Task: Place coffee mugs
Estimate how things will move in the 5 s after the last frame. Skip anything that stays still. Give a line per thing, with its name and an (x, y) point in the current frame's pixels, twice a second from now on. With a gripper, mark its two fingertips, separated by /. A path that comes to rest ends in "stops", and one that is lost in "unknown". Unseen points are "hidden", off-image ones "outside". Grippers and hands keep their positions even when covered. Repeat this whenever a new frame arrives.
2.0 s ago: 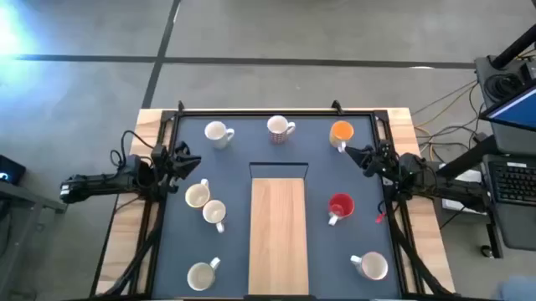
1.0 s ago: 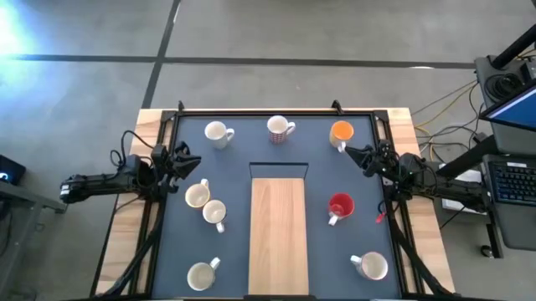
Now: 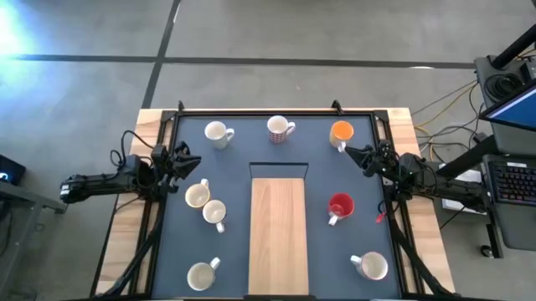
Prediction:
robot's left gripper: (200, 159)/(200, 161) (200, 159)/(200, 161) (200, 159)/(200, 161) (200, 159)/(200, 161) (200, 159)/(200, 160) (198, 149)/(198, 150) (206, 162)/(206, 164) (206, 188)/(206, 189) (212, 201)/(212, 203) (225, 211)/(227, 215) (225, 217)/(230, 223)

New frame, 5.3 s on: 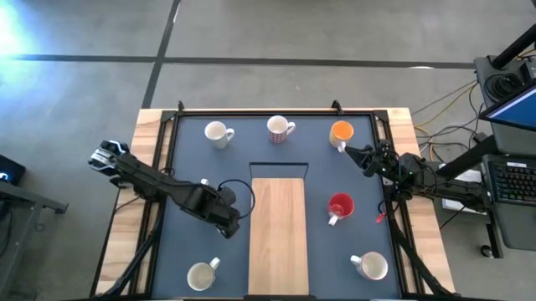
white mug with dark rim: (214, 213) (214, 213) (218, 215) (237, 211) (255, 224) (257, 245) (259, 259) (259, 262) (258, 264) stops
robot's left gripper: (222, 215)/(228, 221) (230, 220)/(230, 221) (233, 222)/(234, 222) (251, 223)/(251, 223) (260, 239)/(260, 239) (261, 267)/(261, 268) (268, 277)/(269, 277) (261, 278)/(261, 278) (261, 281)/(262, 283) (262, 279)/(265, 287) (256, 261)/(260, 269)

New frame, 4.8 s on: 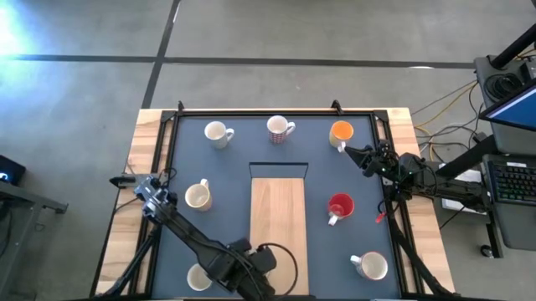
white mug with dark rim: (256, 263) (257, 269) (257, 269) (258, 271) (263, 276) (261, 280) stops
robot's left gripper: (260, 271)/(264, 279) (251, 249)/(255, 256) (249, 249)/(253, 256) (254, 255)/(256, 258) (259, 265)/(260, 267) (257, 269)/(258, 271) (258, 269)/(259, 272) (252, 257)/(256, 263) (227, 258)/(231, 265) (196, 264)/(201, 269) (189, 265)/(194, 269)

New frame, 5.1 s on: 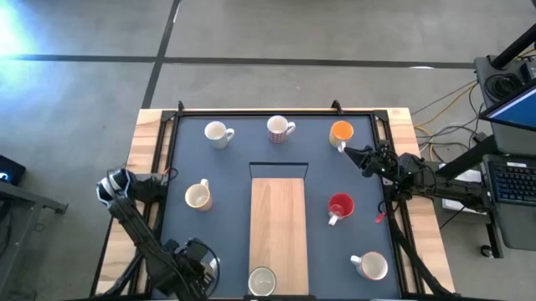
large off-white mug: (202, 275) (204, 267) (213, 252) (229, 241) (242, 239) (254, 236) (261, 234) (262, 235) (263, 237) stops
robot's left gripper: (191, 264)/(195, 269) (198, 261)/(198, 262) (208, 238)/(208, 238) (228, 231)/(228, 231) (245, 224)/(245, 225) (251, 225)/(251, 226) (253, 227)/(253, 228) (254, 227)/(256, 230) (254, 221)/(257, 225) (255, 224)/(258, 228) (257, 229)/(257, 230)

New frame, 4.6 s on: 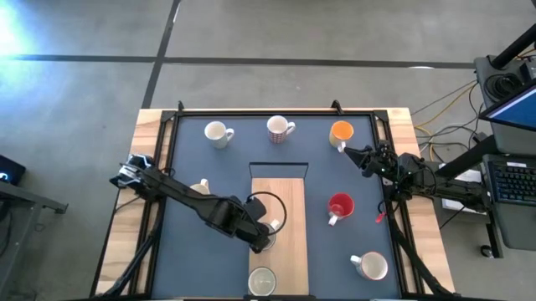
large off-white mug: (263, 237) (262, 241) (261, 245) (260, 249) stops
robot's left gripper: (255, 224)/(257, 228) (258, 231)/(258, 231) (258, 239)/(259, 240) (256, 239)/(256, 239) (256, 237)/(257, 237) (256, 236)/(256, 237) (258, 237)/(258, 238) (258, 239)/(258, 240) (259, 239)/(260, 242) (261, 234)/(262, 238) (246, 211)/(248, 215)

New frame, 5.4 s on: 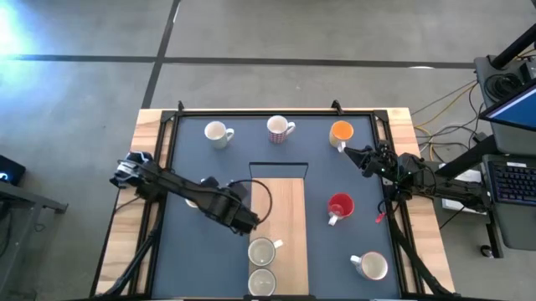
cream mug: (198, 196) hidden hidden hidden hidden (234, 202) (241, 203) (249, 203) (256, 204) stops
robot's left gripper: (224, 202)/(228, 206) (208, 200)/(212, 203) (203, 205)/(207, 209) (212, 208)/(212, 209) (231, 212)/(232, 213) (243, 215)/(243, 215) (255, 214)/(255, 215) (261, 216)/(262, 216) (266, 216)/(268, 218) (266, 212)/(269, 216) (248, 197)/(252, 201)

